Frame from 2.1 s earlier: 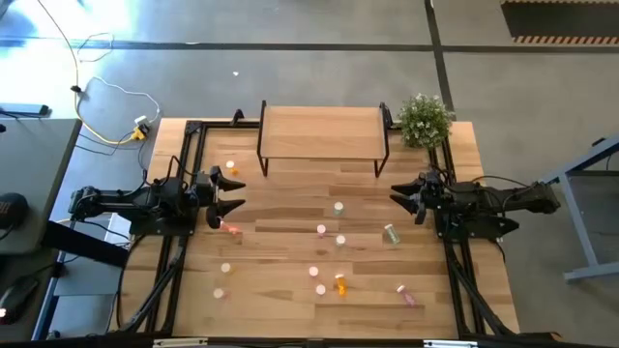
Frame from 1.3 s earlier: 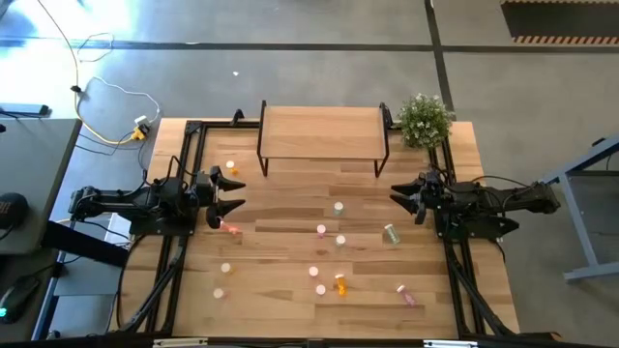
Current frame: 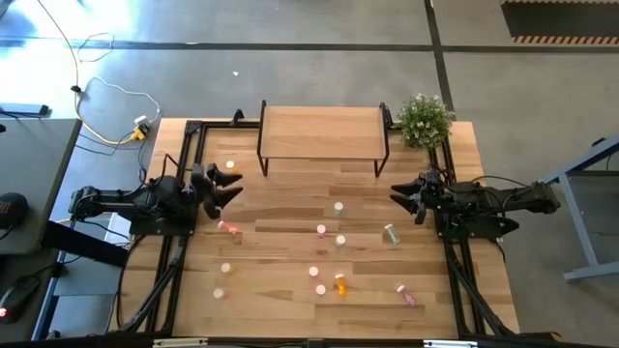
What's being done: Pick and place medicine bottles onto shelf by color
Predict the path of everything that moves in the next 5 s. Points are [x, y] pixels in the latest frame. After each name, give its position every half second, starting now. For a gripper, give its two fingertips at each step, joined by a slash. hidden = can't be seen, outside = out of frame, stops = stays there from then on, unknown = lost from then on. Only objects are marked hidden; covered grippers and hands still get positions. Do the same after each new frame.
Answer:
robot's left gripper: [243, 177]/[244, 188] [232, 163]/[231, 175] [242, 185]/[240, 197] [232, 235]/[227, 247] [217, 256]/[212, 268] [216, 244]/[212, 259] [220, 254]/[217, 271] [224, 258]/[222, 275] [226, 259]/[224, 276] [228, 260]/[227, 276] [228, 263]/[227, 272]

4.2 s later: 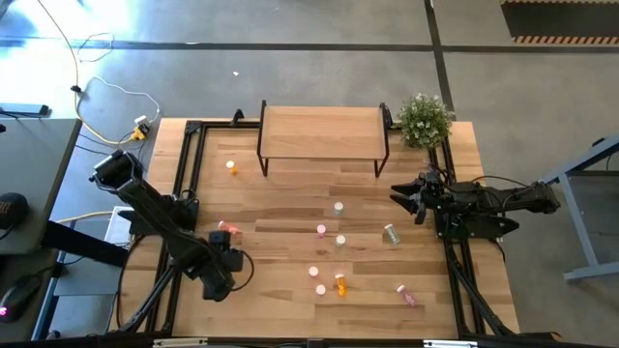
orange medicine bottle: hidden hidden hidden hidden [270, 205] [271, 131] hidden hidden hidden hidden hidden
robot's left gripper: [229, 259]/[227, 276] [228, 261]/[227, 275] [227, 265]/[226, 272] [232, 261]/[232, 269] [259, 214]/[261, 221] [266, 123]/[270, 130] [266, 101]/[270, 106] [270, 113]/[274, 118] stops

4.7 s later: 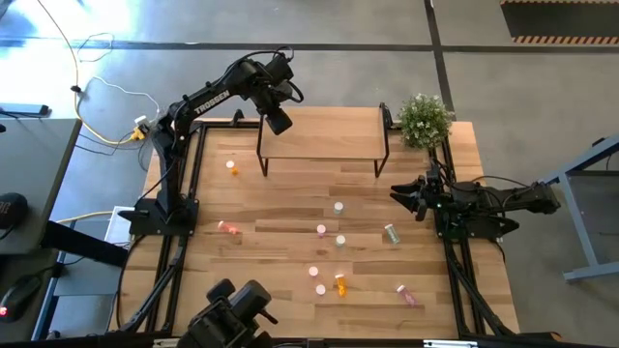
robot's left gripper: [273, 116]/[276, 122] [273, 117]/[277, 124] [271, 114]/[277, 123] [271, 91]/[278, 101] [286, 104]/[290, 114] [305, 137]/[309, 148] [304, 164]/[308, 176] [294, 186]/[296, 198] [282, 184]/[283, 197] stops
robot's right gripper: [390, 193]/[390, 188] [390, 193]/[390, 188] [390, 193]/[390, 188] [399, 176]/[398, 171] [412, 157]/[414, 148] [405, 151]/[409, 140] [398, 156]/[405, 142] [391, 177]/[398, 164] [363, 224]/[369, 213] [344, 240]/[350, 227] [337, 246]/[343, 232]

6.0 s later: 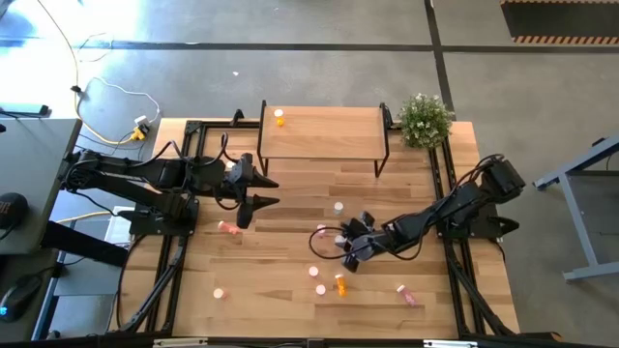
green medicine bottle: [340, 241] [334, 191] [328, 142] [318, 119] [309, 115] [310, 117] stops
robot's left gripper: [279, 187]/[280, 200] [271, 165]/[273, 178] [269, 161]/[271, 173] [268, 150]/[273, 161] [264, 143]/[270, 154] [263, 144]/[269, 155] [263, 144]/[269, 155] [263, 145]/[269, 155] [263, 145]/[269, 155] [263, 145]/[269, 155] [269, 162]/[272, 175]
robot's right gripper: [336, 243]/[338, 238] [322, 208]/[325, 202] [321, 138]/[325, 133] [316, 117]/[319, 112] [306, 122]/[308, 116] [306, 125]/[309, 119] [308, 124]/[310, 118] [309, 124]/[312, 117] [308, 123]/[313, 114] [315, 115]/[320, 106] [328, 110]/[335, 102]

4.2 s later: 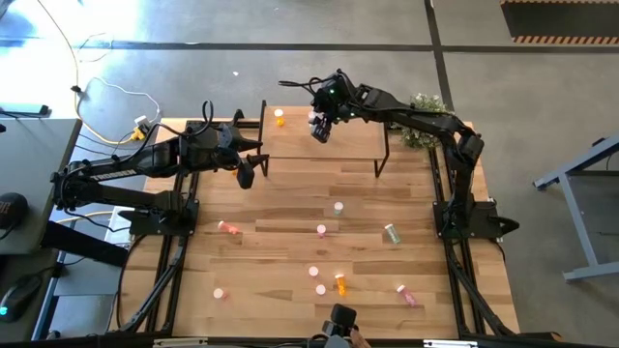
robot's left gripper: [263, 145]/[269, 155] [265, 148]/[270, 159] [274, 177]/[275, 190] [278, 205]/[277, 218] [275, 210]/[273, 223] [277, 203]/[276, 219] [290, 201]/[290, 219] [306, 211]/[307, 228] [310, 220]/[312, 236] [317, 227]/[317, 243] [321, 224]/[322, 239]
robot's right gripper: [310, 122]/[315, 113] [321, 110]/[327, 101] [330, 117]/[336, 109] [332, 156]/[338, 147] [357, 191]/[364, 180] [379, 207]/[387, 196] [373, 203]/[383, 195] [374, 183]/[385, 177] [389, 165]/[399, 160] stops

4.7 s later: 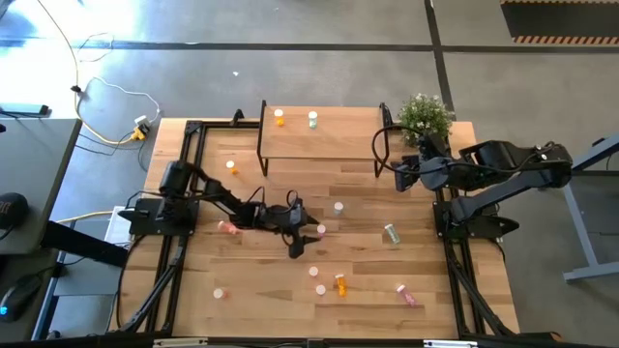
pink medicine bottle: [321, 231] [321, 230] [321, 230] [321, 229] [319, 228] [310, 218] [309, 209] [308, 199] stops
robot's left gripper: [319, 224]/[319, 239] [323, 224]/[323, 240] [322, 225]/[322, 236] [322, 227]/[322, 233] [324, 230]/[324, 236] [311, 216]/[311, 222] [305, 202]/[306, 208] [310, 197]/[311, 204] stops
robot's right gripper: [391, 163]/[401, 158] [391, 163]/[401, 158] [391, 163]/[401, 158] [391, 165]/[401, 160] [372, 176]/[379, 169] [342, 190]/[347, 179] [312, 209]/[318, 195] [305, 207]/[311, 192] [305, 203]/[311, 188] stops

